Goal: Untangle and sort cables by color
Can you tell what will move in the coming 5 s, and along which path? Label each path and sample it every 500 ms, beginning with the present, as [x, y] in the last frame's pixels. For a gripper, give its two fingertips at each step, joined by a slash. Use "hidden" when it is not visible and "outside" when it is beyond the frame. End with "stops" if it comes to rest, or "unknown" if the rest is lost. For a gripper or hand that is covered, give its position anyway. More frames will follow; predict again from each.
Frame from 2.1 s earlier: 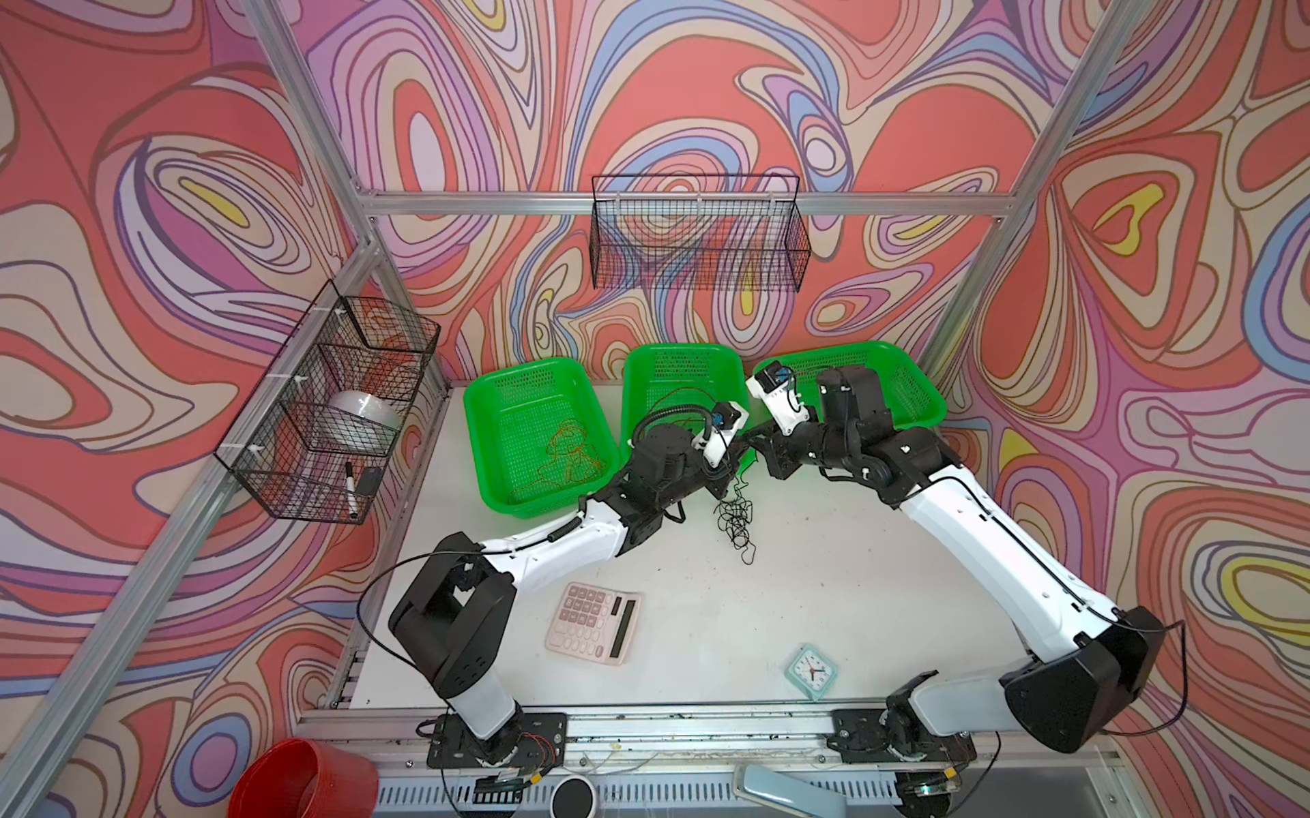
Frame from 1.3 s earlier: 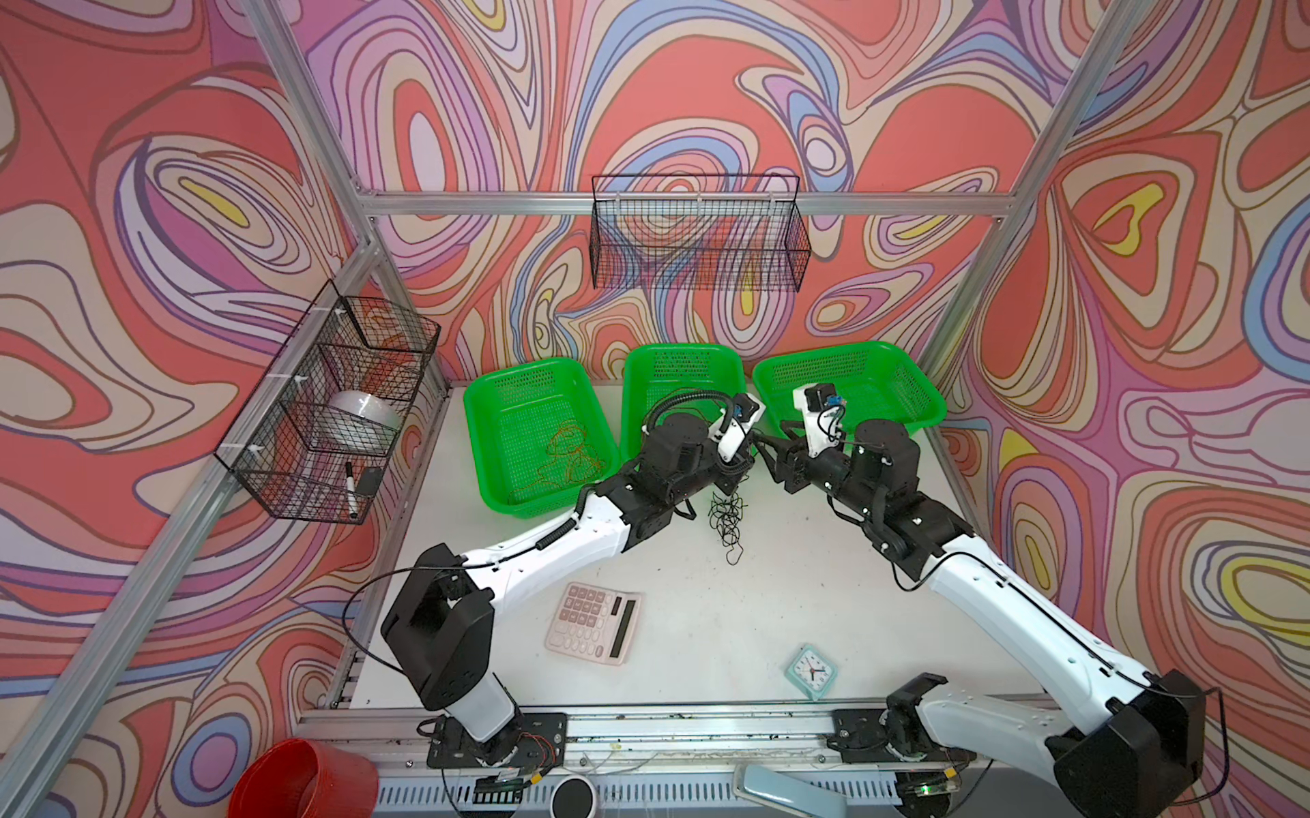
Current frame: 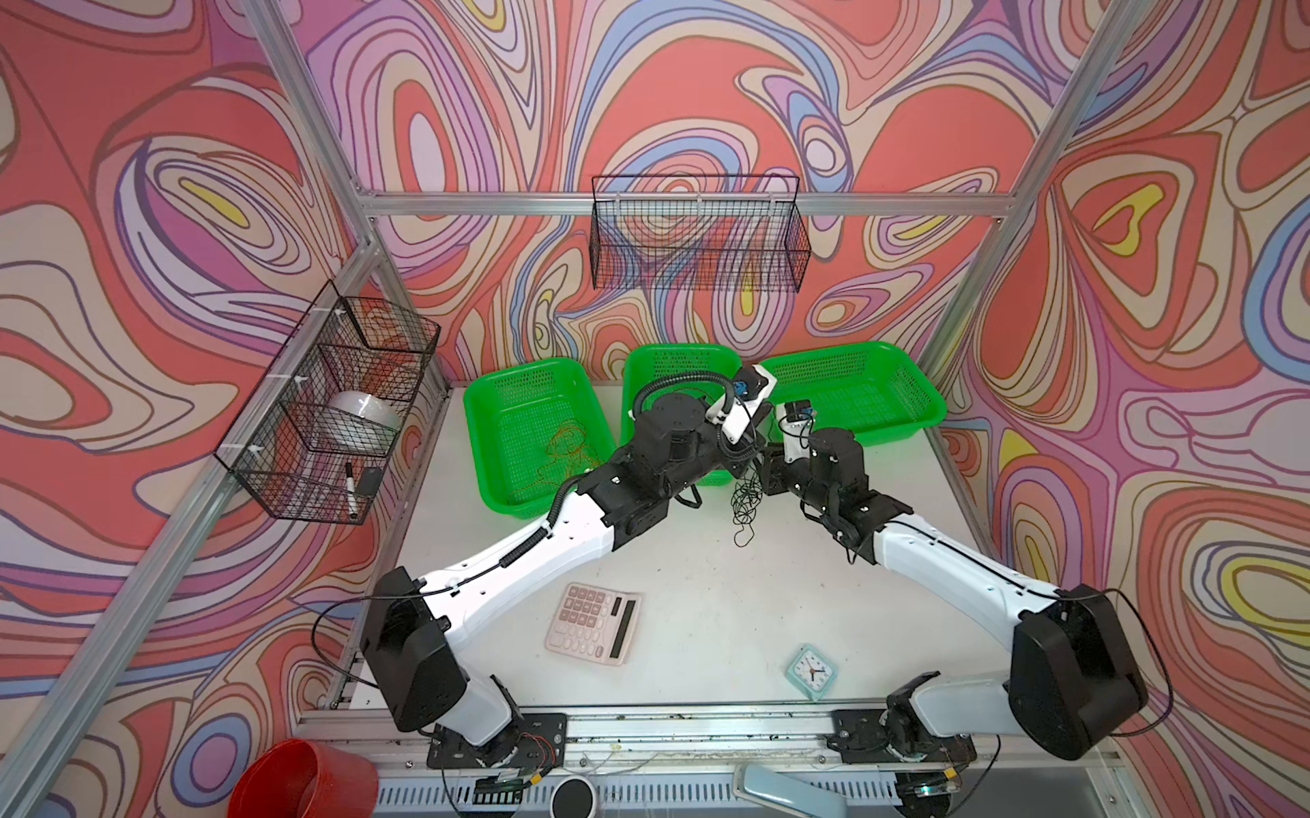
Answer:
black cable: [747, 489] [753, 482] [729, 476] [718, 472] [725, 470] [727, 466] [741, 449] [757, 427] [775, 401] [770, 412] [773, 419]
black cable: [745, 501] [758, 502] [731, 506] [712, 509] [720, 507] [720, 505] [725, 513] [732, 526] [740, 547] stops
black cable: [745, 515] [766, 524] [743, 543] [716, 551] [729, 546] [729, 546] [731, 547] [735, 551] [743, 560] stops
robot's left gripper: [769, 407]/[770, 408] [765, 397]/[766, 397] [766, 355]/[767, 355] [763, 356]/[763, 356] [767, 358]/[768, 359] [774, 361]/[774, 362] [780, 359]/[781, 360] [806, 314]/[806, 315] [815, 252]/[816, 252] [809, 303]/[810, 303] [802, 333]/[803, 333]
robot's right gripper: [751, 449]/[767, 446] [774, 478]/[785, 478] [776, 501]/[787, 502] [747, 478]/[772, 467] [737, 467]/[754, 451] [732, 458]/[743, 444] [722, 468]/[730, 458] [723, 487]/[727, 486] [727, 522]/[730, 523] [742, 469]/[763, 466] [789, 421]/[821, 411]

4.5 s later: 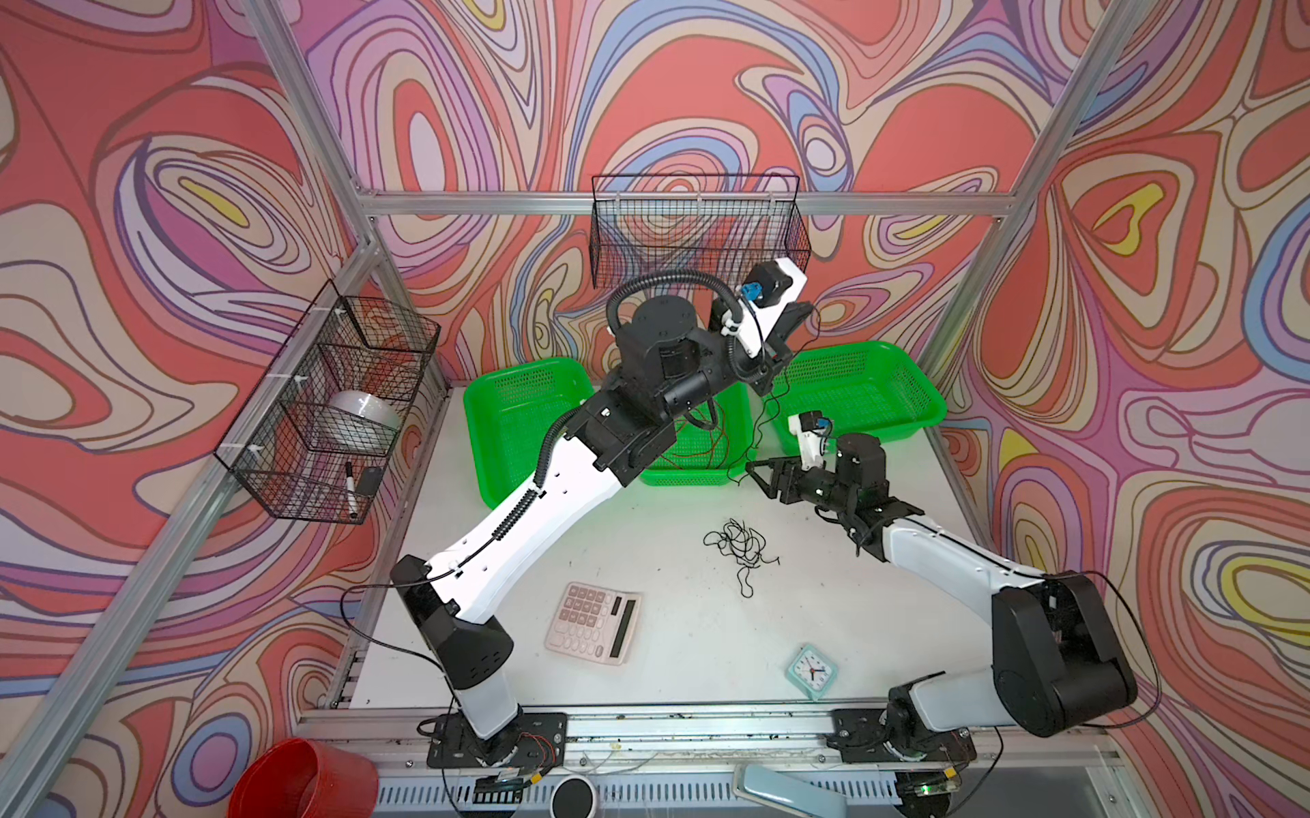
black cable: [770, 413] [773, 420] [775, 425] [772, 423] [770, 421] [760, 415] [726, 398] [776, 448] [781, 458] [778, 443] [798, 408]
robot's left gripper: [809, 307]/[810, 307] [801, 334]/[802, 335] [802, 344]/[803, 344] [778, 317]/[778, 317] [780, 314]/[780, 315] [762, 312]/[763, 313] [757, 296]/[758, 297] [819, 346]/[820, 346] [815, 355]/[825, 367] [753, 373]/[794, 421] [708, 439]/[745, 475]
robot's right gripper: [747, 467]/[768, 464] [792, 419]/[824, 408] [774, 432]/[796, 414] [790, 476]/[825, 464] [789, 419]/[824, 396] [781, 440]/[815, 417] [785, 434]/[821, 414] [763, 409]/[782, 388] [775, 409]/[775, 409] [778, 387]/[778, 387] [814, 347]/[814, 347]

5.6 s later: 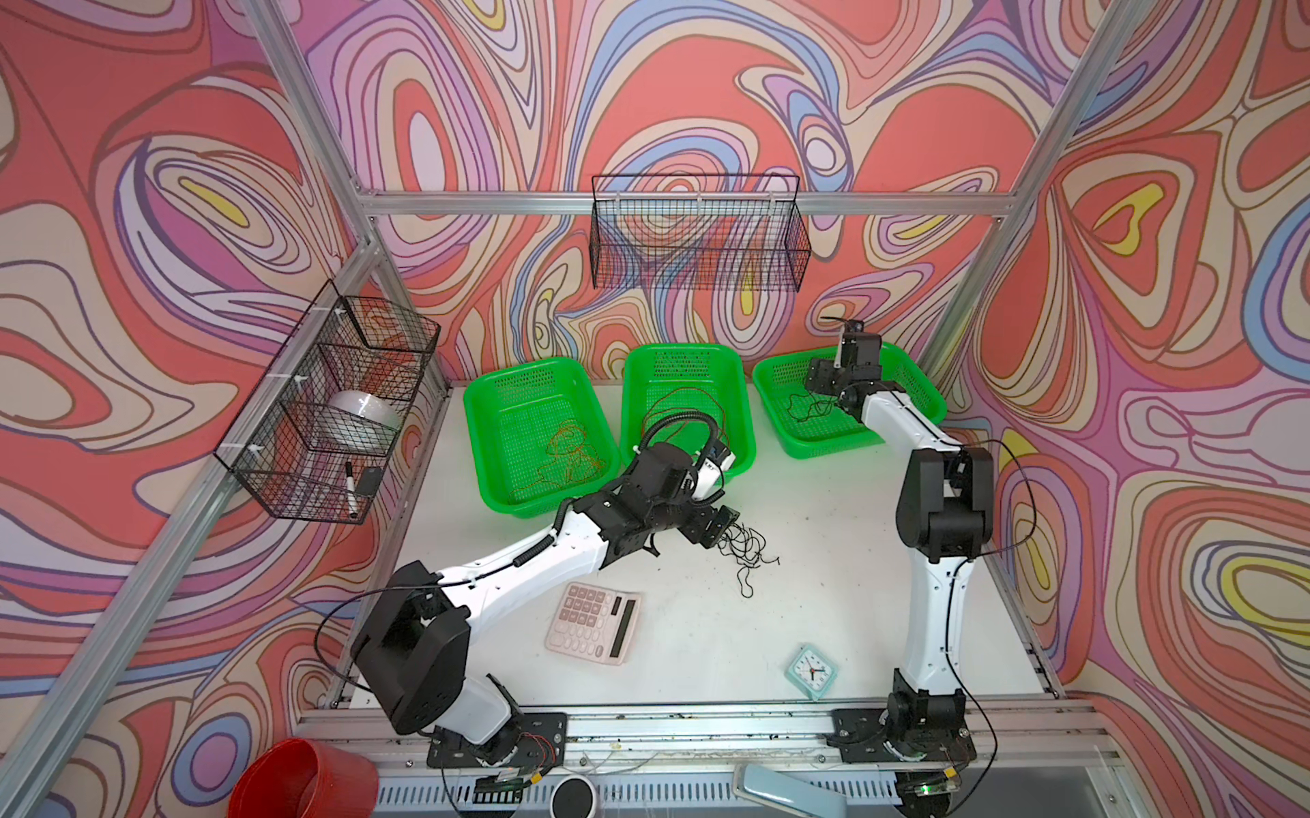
black cable: [739, 544] [739, 544] [739, 544] [739, 544] [739, 544] [731, 533] [722, 519] [717, 513] [719, 515] stops
robot's left gripper: [702, 486]/[736, 515] [710, 507]/[736, 530] [687, 498]/[711, 513] [675, 491]/[700, 504] [674, 492]/[700, 505] [680, 491]/[708, 506] [711, 486]/[740, 515] [706, 480]/[728, 497] [724, 498]/[724, 499] [727, 503]/[728, 503] [731, 507]/[731, 507]
robot's right gripper: [812, 370]/[853, 375] [822, 388]/[863, 394] [749, 515]/[769, 515] [737, 515]/[750, 515] [736, 522]/[746, 522] [744, 515]/[744, 515] [726, 467]/[727, 467] [718, 469]/[718, 469] [730, 464]/[739, 463] [731, 480]/[744, 475] [750, 467]/[767, 461]

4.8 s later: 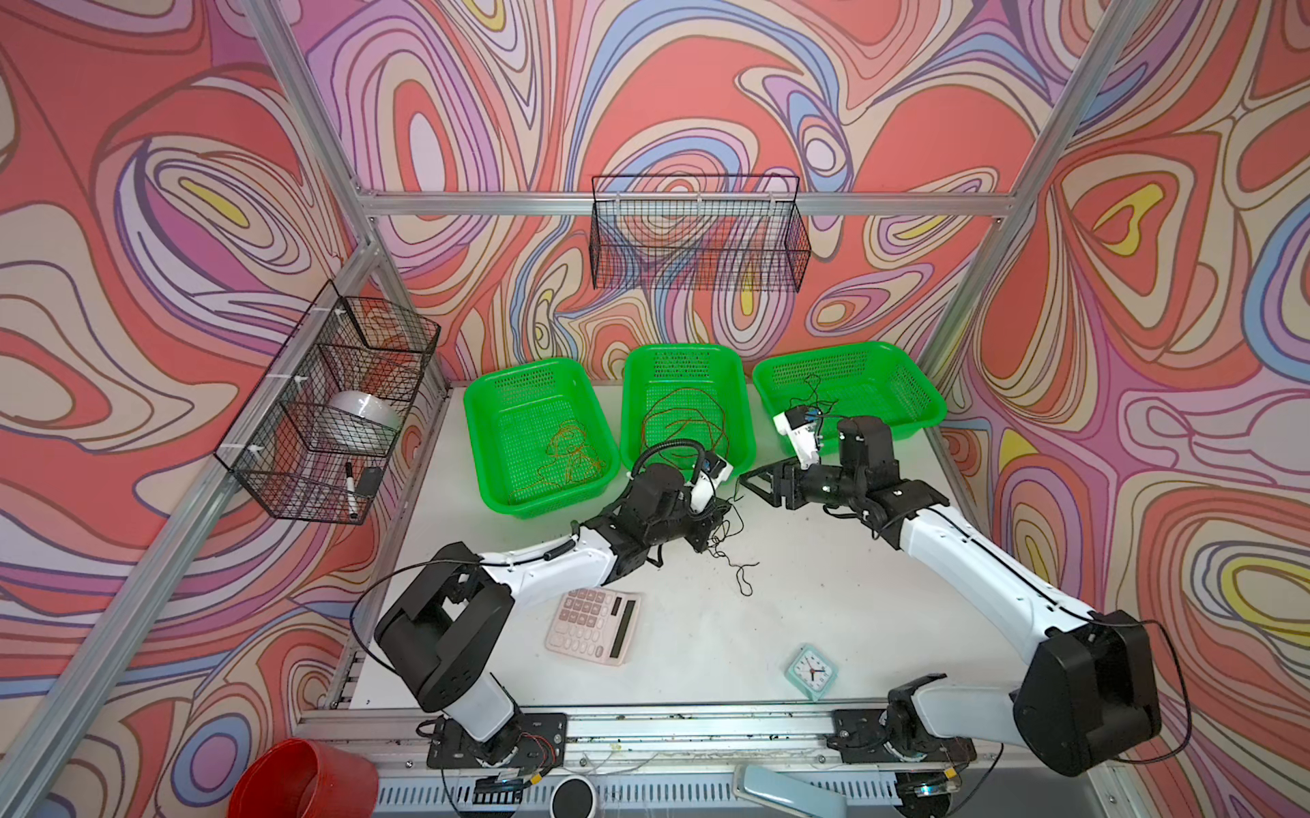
black cable: [725, 521] [730, 521] [736, 518] [738, 515] [752, 485] [754, 479] [756, 480] [747, 479] [747, 483] [739, 485] [743, 474]
black cable: [731, 556] [732, 555] [733, 554] [734, 554] [739, 549] [748, 531] [749, 523] stops
robot's left gripper: [728, 506]/[729, 506] [736, 505]/[737, 506] [746, 497]/[746, 498] [748, 503]/[748, 503] [723, 491]/[748, 516] [739, 436]/[769, 462] [741, 440]/[766, 459] [759, 447]/[761, 449] [767, 437]/[767, 437] [761, 440]/[762, 441] [770, 412]/[770, 413]
robot's right gripper: [741, 479]/[757, 473] [748, 472]/[763, 465] [739, 477]/[748, 474] [744, 462]/[745, 462] [770, 426]/[770, 426] [766, 426]/[766, 426] [767, 428]/[767, 428] [762, 434]/[762, 434] [761, 430]/[790, 411] [760, 444]/[788, 429] [758, 449]/[785, 431]

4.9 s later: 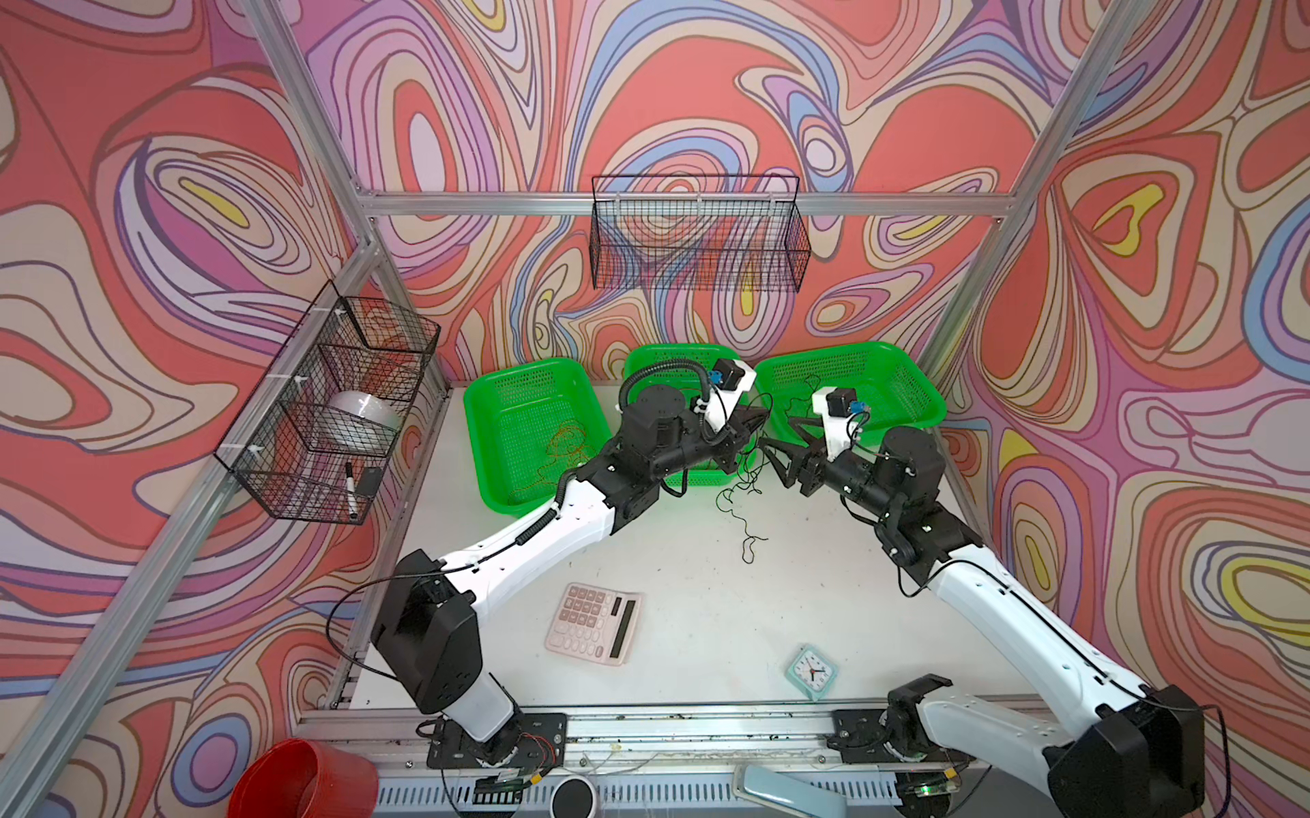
black cable: [741, 476] [752, 465] [769, 434] [739, 411] [708, 401] [722, 405] [737, 409] [747, 410] [768, 403] [763, 407] [802, 399]
robot's left gripper: [768, 413]/[768, 413] [786, 406]/[787, 406] [794, 349]/[795, 350] [773, 302]/[773, 302] [741, 287]/[742, 288] [758, 301]/[758, 302] [778, 311]/[779, 311] [787, 311]/[788, 311] [701, 308]/[702, 308] [655, 351]/[656, 351] [686, 402]/[706, 407]
robot's right gripper: [759, 440]/[787, 422] [750, 455]/[773, 445] [747, 480]/[753, 480] [753, 513]/[755, 513] [752, 512]/[773, 513] [752, 450]/[781, 429] [734, 430]/[756, 408] [748, 435]/[748, 435] [810, 440]/[810, 440] [840, 430]/[840, 430] [857, 359]/[857, 359]

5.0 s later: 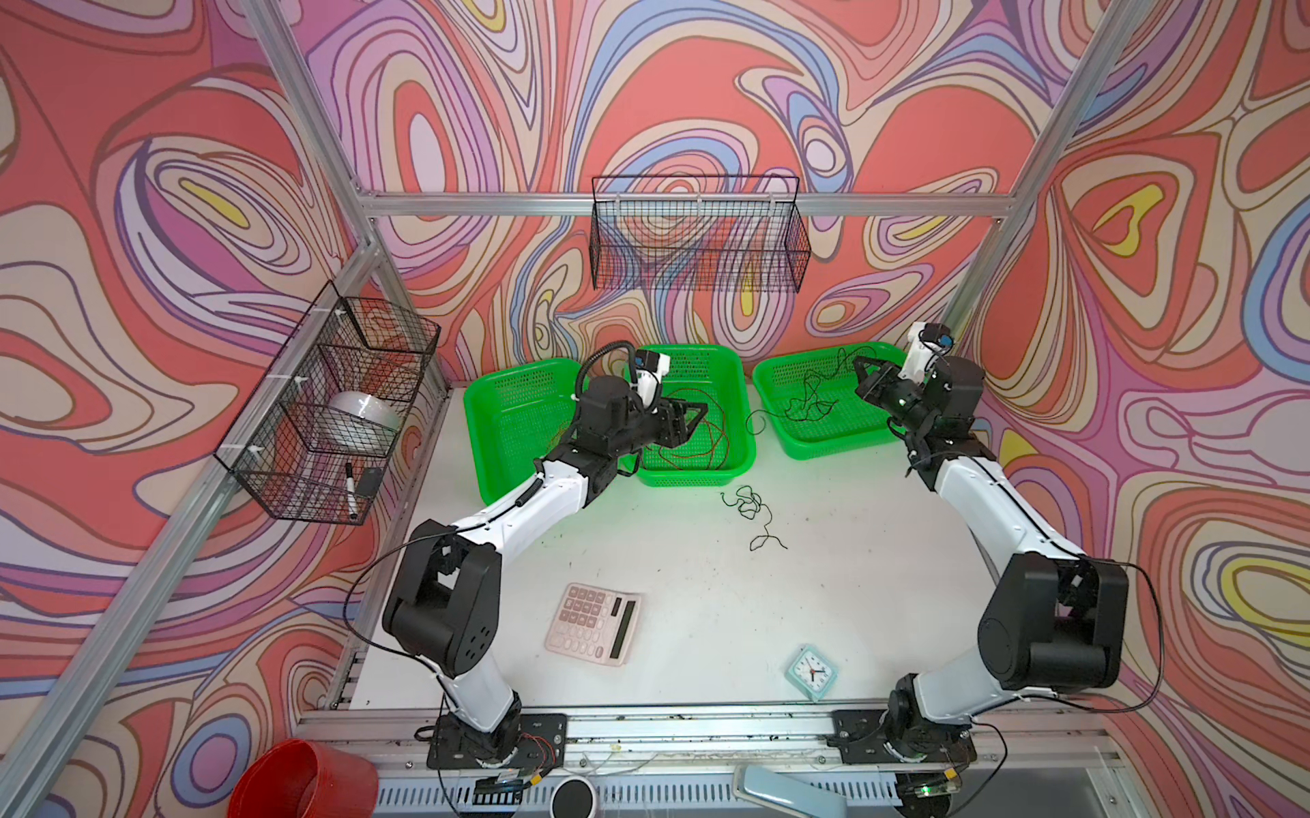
black cable: [811, 401] [811, 401] [813, 403] [816, 408] [821, 413] [825, 418] stops
black cable: [802, 399] [817, 392] [824, 397] [827, 407] [826, 418] [816, 423] [813, 425] [813, 427] [817, 428] stops
green plastic basket: [847, 397] [847, 397] [850, 399] [854, 404] [860, 408] [865, 412] stops
robot's left gripper: [686, 402]/[706, 407] [697, 429]/[722, 437] [700, 438]/[726, 449] [706, 450]/[733, 462] [714, 447]/[743, 461] [716, 456]/[743, 471] [714, 461]/[742, 477] [707, 462]/[736, 479] [712, 464]/[742, 482] [710, 471]/[739, 488] [701, 488]/[729, 507]
robot's right gripper: [857, 359]/[857, 359] [881, 342]/[881, 342] [881, 373]/[881, 373] [904, 392]/[904, 392] [890, 402]/[905, 412] [842, 401]/[870, 409] [786, 422]/[811, 418] [788, 435]/[813, 429] [799, 409]/[799, 409] [853, 416]/[871, 425] [824, 424]/[856, 431]

